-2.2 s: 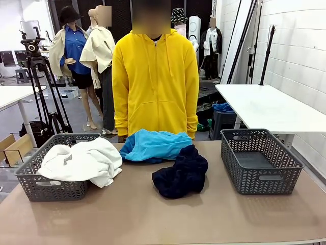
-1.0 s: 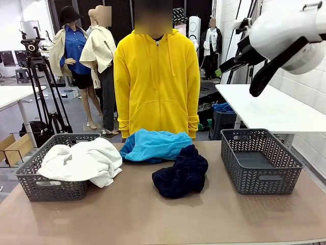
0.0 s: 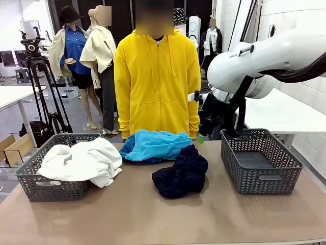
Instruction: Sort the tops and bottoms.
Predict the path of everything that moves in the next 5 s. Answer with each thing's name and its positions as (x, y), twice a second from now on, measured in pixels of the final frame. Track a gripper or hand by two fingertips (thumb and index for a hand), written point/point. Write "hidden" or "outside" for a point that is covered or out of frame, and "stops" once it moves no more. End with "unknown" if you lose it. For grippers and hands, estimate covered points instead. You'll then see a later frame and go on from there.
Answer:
navy garment: (182, 175) (182, 175) (182, 175) (182, 175) (182, 175) (182, 174) (184, 172) (197, 147) (196, 105) (192, 84) (192, 87)
robot's right gripper: (209, 135)/(200, 142) (209, 138)/(200, 145) (204, 163)/(192, 170) (202, 164)/(187, 172) (199, 168)/(185, 175) (194, 172)/(188, 175) (192, 169)/(189, 170) (198, 131)/(196, 132) (200, 87)/(197, 89) (196, 66)/(194, 68) (196, 69)/(193, 71)

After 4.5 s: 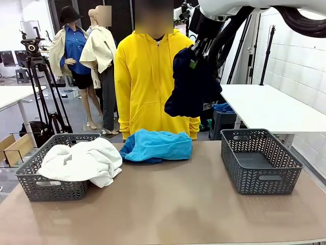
navy garment: (192, 84) (192, 87) (192, 88) (192, 88) (192, 88) (219, 94) (247, 99) (263, 124) (258, 145) (258, 152) (258, 156)
hand on the right: outside (226, 128)/(237, 126) (240, 106)/(253, 105) (236, 103)/(247, 105) stops
robot's right gripper: (196, 66)/(194, 68) (196, 69)/(193, 71) (196, 69)/(193, 71) (196, 69)/(193, 71) (196, 69)/(193, 71) (199, 69)/(197, 70) (249, 77)/(246, 79) (268, 103)/(265, 105) (261, 125)/(258, 127) (257, 141)/(254, 142) (263, 138)/(250, 142)

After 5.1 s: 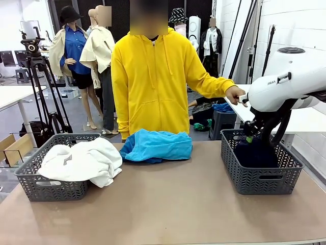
hand on the right: (236, 104)/(247, 107) (236, 105)/(248, 107) (236, 105)/(247, 107) (236, 105)/(247, 107) (236, 105)/(247, 107) (235, 105)/(247, 107) (226, 116)/(236, 118) (214, 129)/(221, 132) (199, 142)/(204, 147) (187, 145)/(191, 151) (188, 145)/(191, 151)
robot's left gripper: outside outside outside outside (13, 102)/outside (88, 86)/(70, 88) (123, 116)/(105, 116) (122, 112)/(104, 112) (148, 134)/(132, 131) (158, 137)/(142, 133) (158, 144)/(143, 140)
robot's right gripper: (264, 137)/(250, 141) (268, 125)/(249, 131) (267, 125)/(248, 131) (267, 125)/(248, 131) (293, 124)/(271, 128) outside/(320, 133) outside outside stops

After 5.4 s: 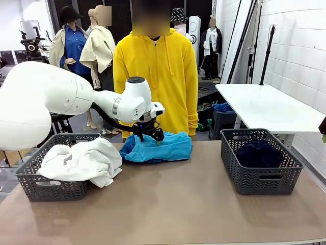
light blue top: (159, 147) (159, 148) (159, 148) (160, 146) (160, 130) (160, 107) (168, 88) (163, 100) (168, 107) stops
hand on the left: (129, 149)/(126, 154) (129, 149)/(126, 154) (129, 149)/(126, 154) (129, 149)/(126, 154) (129, 149)/(126, 154) (129, 148)/(126, 154) (128, 146)/(125, 152) (115, 141)/(111, 144) (83, 115)/(74, 118) (77, 112)/(65, 112) (78, 113)/(67, 116)
robot's left gripper: (158, 145)/(143, 141) (157, 147)/(145, 143) (154, 147)/(149, 145) (156, 142)/(154, 141) (159, 112)/(157, 112) (159, 62)/(157, 61) (153, 4)/(150, 4) (162, 28)/(160, 28) (162, 36)/(159, 36) stops

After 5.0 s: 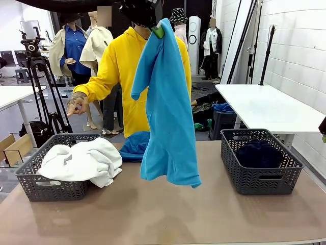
light blue top: (167, 105) (166, 105) (158, 102) (113, 81) (75, 97) (63, 124) (66, 143) (67, 155) stops
hand on the left: (78, 113)/(67, 116) (80, 115)/(68, 119) (81, 115)/(70, 119) (80, 112)/(71, 115) (83, 111)/(74, 113) (84, 111)/(75, 113) (84, 111)/(73, 114) stops
robot's left gripper: (162, 36)/(160, 35) (162, 36)/(160, 35) (158, 33)/(156, 33) (104, 8)/(102, 7) (59, 22)/(56, 21) (49, 83)/(46, 83) (67, 136)/(64, 136) (59, 154)/(56, 154) (60, 153)/(54, 154) (61, 142)/(43, 143) (59, 121)/(35, 122)

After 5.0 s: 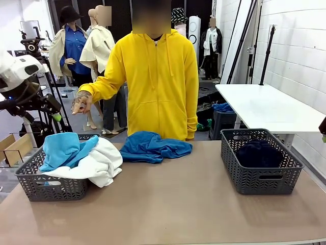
hand on the left: (84, 112)/(72, 114) (84, 112)/(72, 115) (115, 140)/(110, 142) (121, 144)/(118, 148) (128, 148)/(125, 154) stops
robot's left gripper: (59, 121)/(35, 122) (43, 109)/(18, 112) outside outside stops
robot's right gripper: outside outside outside outside/(315, 126) (268, 79)/(247, 82) (207, 106)/(191, 112) (200, 121)/(186, 127) (200, 116)/(185, 123) (187, 118)/(174, 125) (178, 130)/(166, 137) (174, 137)/(162, 144)

